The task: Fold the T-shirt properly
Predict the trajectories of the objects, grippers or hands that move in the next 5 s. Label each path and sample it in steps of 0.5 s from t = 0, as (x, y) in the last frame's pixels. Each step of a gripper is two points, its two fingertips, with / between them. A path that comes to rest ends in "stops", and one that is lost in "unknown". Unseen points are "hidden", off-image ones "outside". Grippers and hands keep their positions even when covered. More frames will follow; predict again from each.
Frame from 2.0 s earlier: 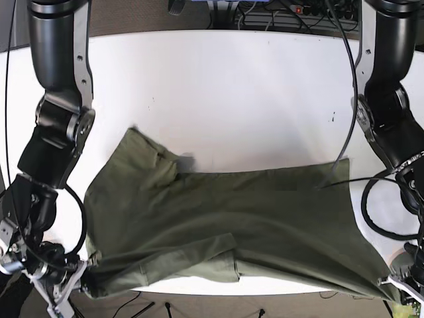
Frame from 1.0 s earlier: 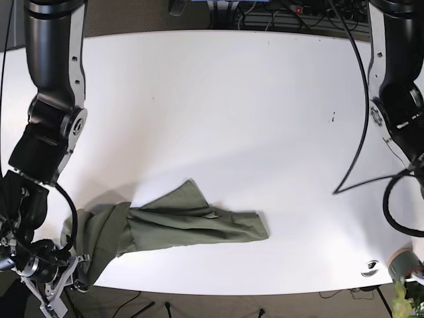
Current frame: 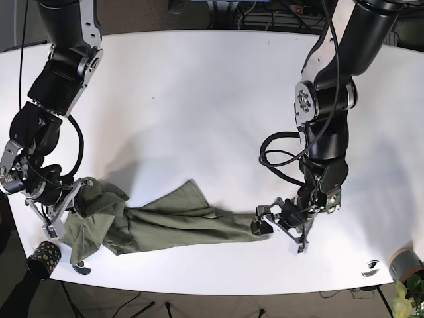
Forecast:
olive green T-shirt: (152, 221) (146, 209) (141, 198) (136, 186) (136, 172) stops
robot's left gripper: (281, 233)/(258, 234) (267, 217)/(244, 218) (294, 228)/(270, 227) (292, 235)/(267, 233) (249, 198)/(225, 192) (228, 190)/(205, 180) (222, 189)/(200, 178) (204, 182)/(204, 181) (258, 181)/(258, 180) (249, 189)/(225, 176) (222, 198)/(201, 184)
robot's right gripper: (80, 206)/(78, 207) (89, 193)/(86, 193) (92, 166)/(89, 167) (126, 89)/(124, 90) (119, 73)/(117, 74) (122, 77)/(120, 78) (122, 79)/(120, 80) (122, 79)/(120, 80) (119, 96)/(117, 97) stops

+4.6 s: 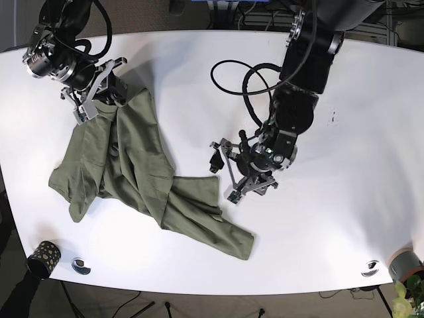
olive green T-shirt: (136, 172) (137, 173) (137, 173) (170, 170) (224, 166) (233, 191) (236, 246) (237, 278) (235, 230) (252, 185) (253, 157)
robot's left gripper: (240, 192)/(217, 177) (221, 198)/(200, 185) (214, 193)/(213, 193) (253, 192)/(253, 191) (340, 186)/(340, 186) (372, 204)/(371, 204) (392, 296)/(391, 296) outside (422, 248)/(421, 248) (420, 175)/(419, 174) (418, 137)/(417, 137)
robot's right gripper: (120, 98)/(118, 99) (123, 95)/(121, 96) (124, 97)/(122, 98) (122, 101)/(120, 102) (111, 134)/(109, 135) (104, 206)/(102, 205) (92, 300)/(90, 299) outside (90, 215)/(89, 214) (98, 147)/(96, 147) (104, 113)/(103, 113)

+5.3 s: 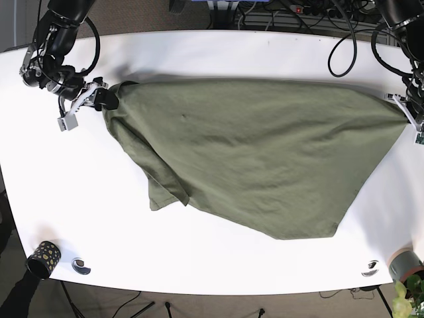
olive green T-shirt: (255, 147) (255, 145) (257, 145) (260, 144) (260, 144) (260, 144) (260, 144) (260, 144) (261, 143) (263, 140) (264, 144)
robot's left gripper: (414, 124)/(413, 123) (417, 118)/(415, 117) (414, 115)/(414, 115) (423, 123)/(419, 122) outside/(406, 148) (394, 202)/(371, 198) (373, 204)/(352, 202) (372, 192)/(351, 189) (348, 197)/(326, 194) (338, 194)/(338, 194) (357, 187)/(356, 186)
robot's right gripper: (113, 108)/(106, 108) (111, 116)/(91, 118) (119, 127)/(98, 128) (124, 120)/(117, 120) (125, 119)/(124, 119) (125, 119)/(124, 119) (125, 120)/(123, 120) (124, 120)/(123, 120) (124, 119)/(123, 120) (123, 121)/(122, 121) (112, 146)/(111, 146)

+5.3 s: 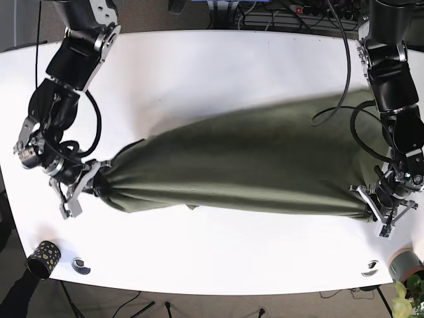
olive green T-shirt: (262, 162) (255, 229) (249, 287) (246, 243) (249, 200) (254, 161) (256, 142) (259, 132) (260, 128) stops
robot's left gripper: (370, 219)/(369, 219) (398, 293)/(398, 293) outside (410, 256)/(410, 256) (397, 181)/(396, 180) (397, 135)/(397, 135) (402, 103)/(389, 99) (420, 89)/(399, 83) (423, 110)/(402, 104) outside/(408, 130) outside/(415, 146)
robot's right gripper: (104, 191)/(103, 191) (91, 282)/(90, 282) outside (105, 249)/(104, 250) (118, 158)/(117, 158) (134, 110)/(133, 110) (130, 88)/(129, 89) (129, 85)/(113, 91) (135, 106)/(116, 115) (132, 139)/(113, 143) (132, 165)/(114, 164)

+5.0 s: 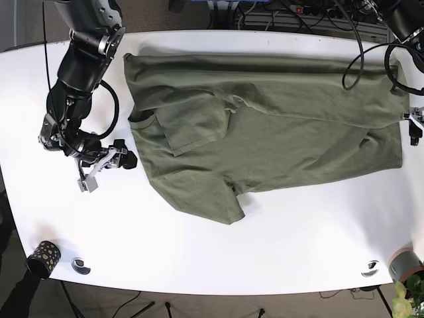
olive green T-shirt: (260, 128) (260, 128) (260, 128) (260, 128) (260, 128) (258, 139) (255, 158) (252, 176) (258, 241) (262, 295) (251, 243)
robot's left gripper: outside/(415, 146) outside/(417, 152) outside/(407, 152) (407, 143)/(389, 147) (403, 141)/(385, 142) (388, 141)/(384, 142) (385, 146)/(384, 146) (394, 212)/(393, 211) (422, 314)/(421, 314) outside (410, 257)/(409, 257)
robot's right gripper: (132, 165)/(114, 164) (160, 158)/(143, 158) (153, 156)/(152, 156) (153, 155)/(152, 155) (153, 155)/(152, 155) (153, 155)/(152, 155) (149, 161)/(149, 162) (130, 211)/(129, 211) (95, 311)/(94, 311) outside (102, 249)/(101, 250)

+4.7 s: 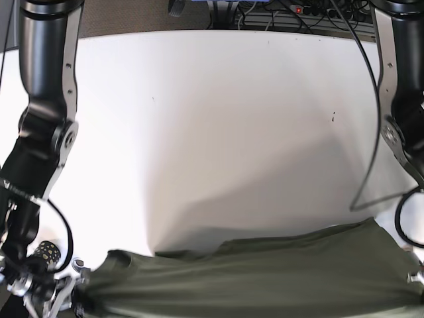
olive green T-shirt: (255, 282) (248, 217) (252, 185) (254, 170) (255, 160) (255, 160) (255, 160) (256, 160) (259, 149) (258, 129) (255, 125)
robot's left gripper: outside (414, 215)/(413, 215) (408, 149)/(407, 149) (404, 122)/(403, 121) (417, 109)/(398, 105) (418, 130)/(398, 127) (409, 123)/(391, 119) (400, 121)/(387, 119) (401, 100)/(395, 98) (413, 77)/(403, 74) outside/(407, 101)
robot's right gripper: (91, 306)/(91, 307) (108, 212)/(107, 212) (125, 150)/(124, 151) (130, 111)/(129, 111) (127, 88)/(112, 94) (131, 112)/(114, 120) (137, 104)/(120, 110) (139, 102)/(125, 106) (130, 90)/(129, 90) (124, 67)/(122, 67) (115, 94)/(95, 101)

